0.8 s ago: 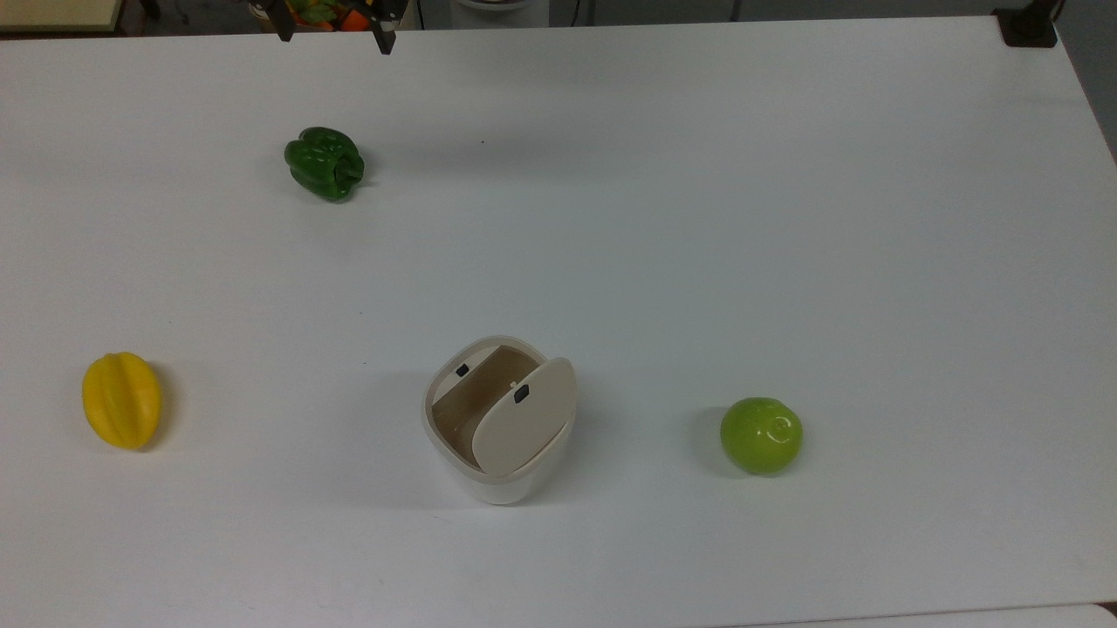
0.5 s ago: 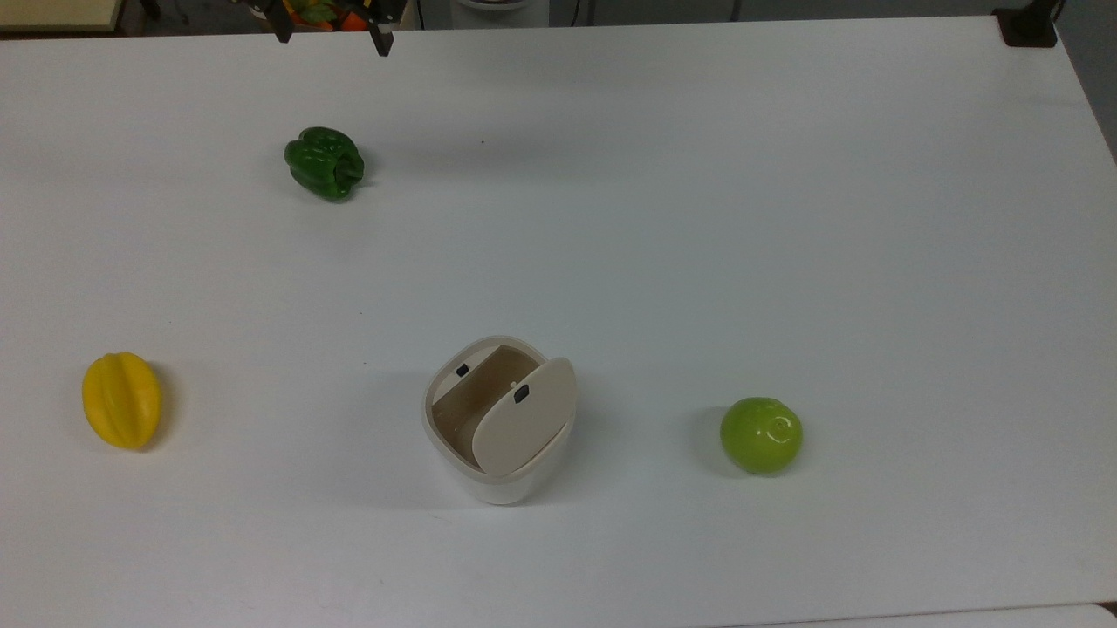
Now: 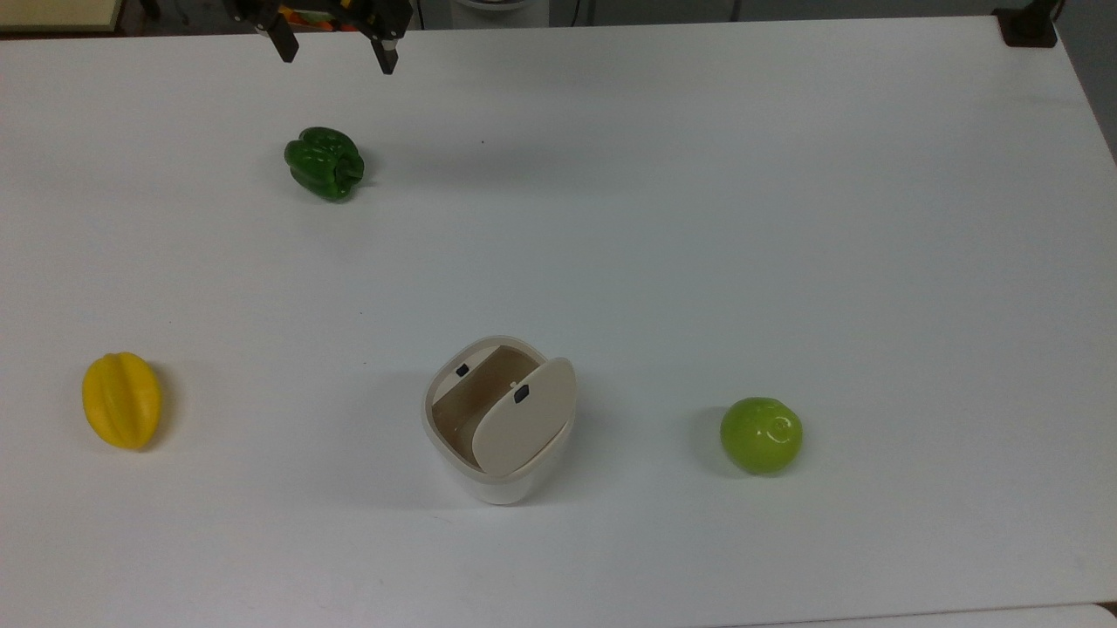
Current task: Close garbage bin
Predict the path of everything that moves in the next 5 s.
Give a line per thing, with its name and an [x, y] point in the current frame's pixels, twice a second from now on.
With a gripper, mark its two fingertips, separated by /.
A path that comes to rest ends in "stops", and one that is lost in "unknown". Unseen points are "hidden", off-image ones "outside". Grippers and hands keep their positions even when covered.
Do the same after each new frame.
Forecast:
gripper: [299, 59]/[389, 70] [312, 68]/[383, 76] [376, 125]/[377, 125] [403, 215]/[404, 215] [457, 332]/[458, 332] [494, 370]/[495, 370] [531, 401]/[532, 401] [524, 402]/[525, 402] [481, 371]/[482, 371] [458, 370]/[459, 370] [459, 370]/[459, 370]

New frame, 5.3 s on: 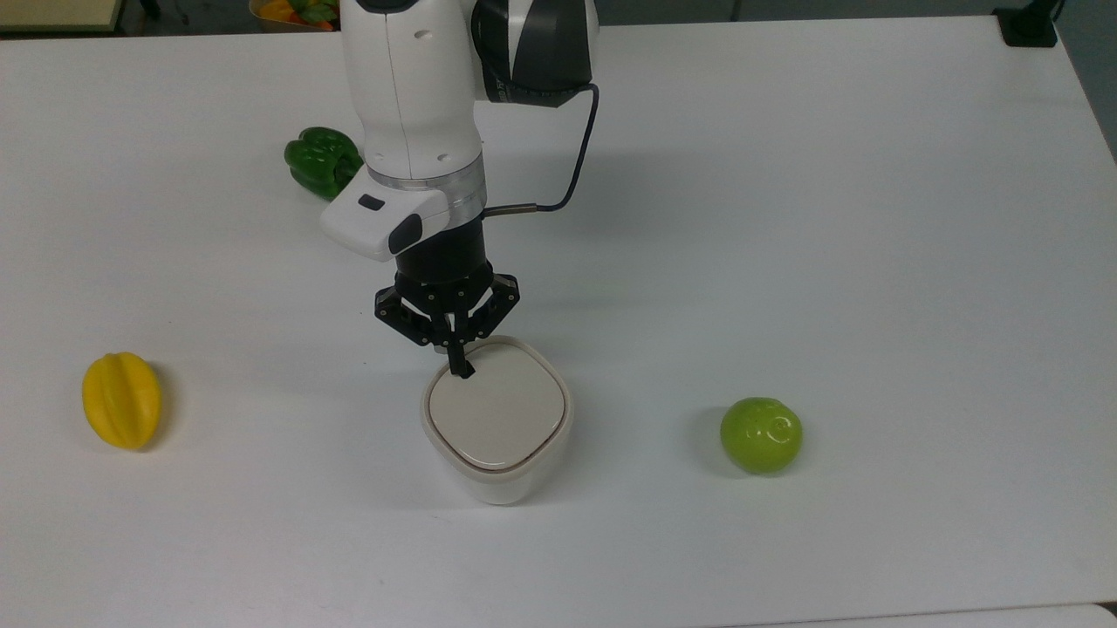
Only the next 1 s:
gripper: [460, 371]/[460, 371] [447, 305]/[454, 304] [364, 129]/[437, 123]

